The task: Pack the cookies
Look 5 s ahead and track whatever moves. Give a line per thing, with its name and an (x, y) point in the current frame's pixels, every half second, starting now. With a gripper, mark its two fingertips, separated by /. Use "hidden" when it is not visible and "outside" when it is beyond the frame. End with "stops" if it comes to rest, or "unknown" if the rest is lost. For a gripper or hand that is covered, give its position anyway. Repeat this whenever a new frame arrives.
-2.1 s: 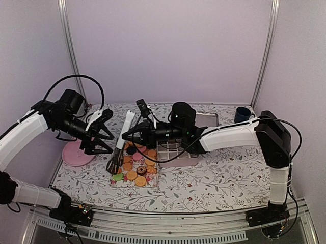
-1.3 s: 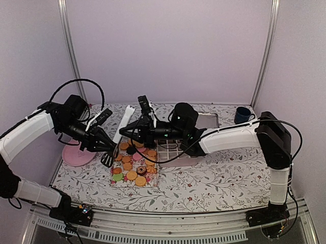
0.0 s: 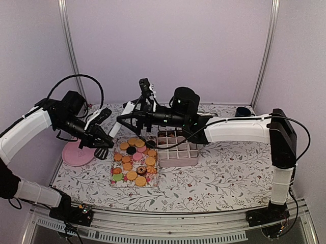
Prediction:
metal tongs with white handle: (114, 131) (115, 132) (115, 132) (113, 131) (113, 131) (114, 132) (115, 132) (115, 132) (119, 134) (121, 138) (121, 140)
robot's left gripper: (113, 145)/(113, 146) (113, 148)/(113, 148) (113, 147)/(112, 148) (112, 145)/(112, 146) (112, 146)/(112, 146) (112, 147)/(112, 148) (111, 148)/(111, 148) (111, 147)/(111, 148) (107, 139)/(106, 152) (92, 137)/(96, 149) (90, 146)/(95, 159)
robot's right gripper: (117, 120)/(124, 107) (114, 130)/(117, 121) (113, 130)/(116, 120) (115, 136)/(119, 124) (114, 132)/(117, 121) (114, 130)/(116, 123) (115, 130)/(116, 125) (114, 130)/(115, 127) (116, 128)/(118, 125) (119, 138)/(123, 133) (116, 142)/(120, 137)

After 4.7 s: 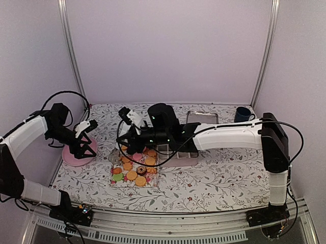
metal tongs with white handle: (121, 140) (122, 140) (122, 140) (120, 142) (120, 145) (119, 147) (117, 146) (114, 147) (111, 148) (111, 149) (111, 150)
robot's left gripper: (91, 143)/(95, 155) (89, 143)/(95, 157) (84, 134)/(93, 145) (83, 134)/(93, 145) (83, 135)/(93, 146) (83, 135)/(93, 147) (83, 135)/(93, 146) (84, 135)/(93, 146) (86, 135)/(95, 145) (90, 134)/(98, 144) (101, 133)/(108, 143)
robot's right gripper: (117, 141)/(121, 136) (118, 141)/(121, 137) (118, 140)/(122, 136) (116, 143)/(120, 137) (116, 148)/(121, 143) (115, 148)/(120, 142) (115, 147)/(120, 141) (113, 147)/(118, 141) (106, 145)/(111, 139) (104, 146)/(109, 139) (103, 150)/(108, 143)

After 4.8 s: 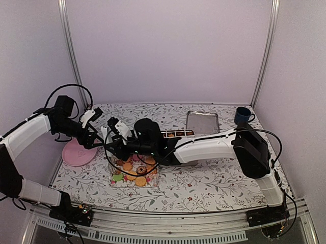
metal tongs with white handle: (110, 149) (112, 152) (113, 154) (115, 155) (119, 158) (122, 160) (123, 160) (124, 159) (124, 157) (121, 152) (121, 153)
robot's left gripper: (97, 133)/(105, 143) (103, 132)/(110, 143) (107, 132)/(112, 143) (110, 134)/(115, 144) (108, 135)/(114, 146) (106, 139)/(112, 150) (104, 137)/(110, 149) (103, 138)/(109, 150) (102, 138)/(109, 150) (99, 137)/(106, 148) (99, 140)/(106, 151)
robot's right gripper: (104, 148)/(109, 141) (106, 155)/(112, 147) (109, 160)/(114, 151) (107, 157)/(115, 145) (112, 159)/(118, 149) (115, 158)/(121, 147) (115, 160)/(119, 151) (118, 161)/(121, 155) (120, 155)/(122, 150) (117, 144)/(119, 139) (115, 150)/(118, 145)

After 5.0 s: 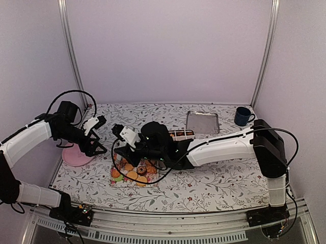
metal tongs with white handle: (121, 154) (122, 155) (123, 156) (122, 154) (121, 152) (126, 159) (127, 160) (128, 159) (128, 158) (129, 156) (129, 150)
round golden cookie: (131, 175) (131, 175) (131, 175) (131, 175) (131, 175) (132, 175) (132, 176) (132, 176) (132, 175) (131, 173) (131, 168)
robot's left gripper: (99, 140)/(106, 151) (99, 140)/(106, 152) (100, 144)/(106, 157) (99, 142)/(105, 155) (98, 144)/(103, 157) (100, 151)/(103, 165) stops
robot's right gripper: (115, 150)/(118, 145) (113, 152)/(118, 144) (115, 149)/(117, 145) (115, 147)/(118, 142) (111, 146)/(113, 141) (112, 155)/(115, 147) (114, 160)/(118, 151) (117, 156)/(120, 148) (118, 153)/(121, 147) (118, 148)/(122, 143) (119, 141)/(123, 136)

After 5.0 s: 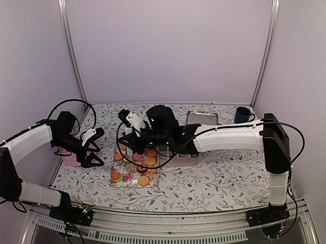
metal tongs with white handle: (129, 149) (146, 139) (163, 129) (165, 129) (165, 129) (164, 129) (155, 134) (137, 151) (135, 152) (133, 155) (134, 157)
round golden cookie: (131, 168) (145, 157) (160, 147) (162, 147) (162, 147) (162, 147) (163, 149) (163, 149) (163, 149) (163, 149) hidden
robot's left gripper: (100, 151)/(103, 164) (99, 150)/(103, 164) (99, 149)/(103, 162) (100, 149)/(103, 161) (99, 149)/(103, 162) (99, 150)/(103, 162) (99, 150)/(103, 163) (100, 149)/(104, 161) (107, 145)/(112, 155) (96, 146)/(103, 155) (93, 147)/(101, 156)
robot's right gripper: (120, 140)/(123, 135) (145, 114)/(150, 109) (156, 116)/(161, 112) (158, 117)/(163, 114) (157, 120)/(161, 116) (155, 118)/(160, 113) (154, 120)/(159, 114) (153, 116)/(158, 112) (143, 124)/(147, 120) (126, 151)/(130, 145) (130, 161)/(132, 156)

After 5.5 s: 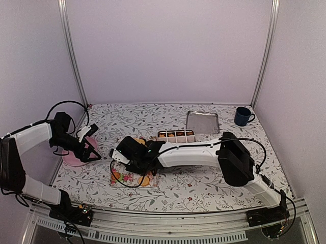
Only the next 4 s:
metal tongs with white handle: (134, 158) (134, 158) (135, 157) (135, 157) (138, 153) (141, 149) (143, 144) (144, 138) (144, 138)
robot's right gripper: (131, 162)/(132, 156) (134, 157)/(135, 152) (139, 152)/(139, 152) (137, 151)/(137, 151) (139, 157)/(141, 144) (138, 149)/(141, 138) (141, 117)/(146, 110) (145, 140)/(148, 137) (146, 142)/(150, 138)

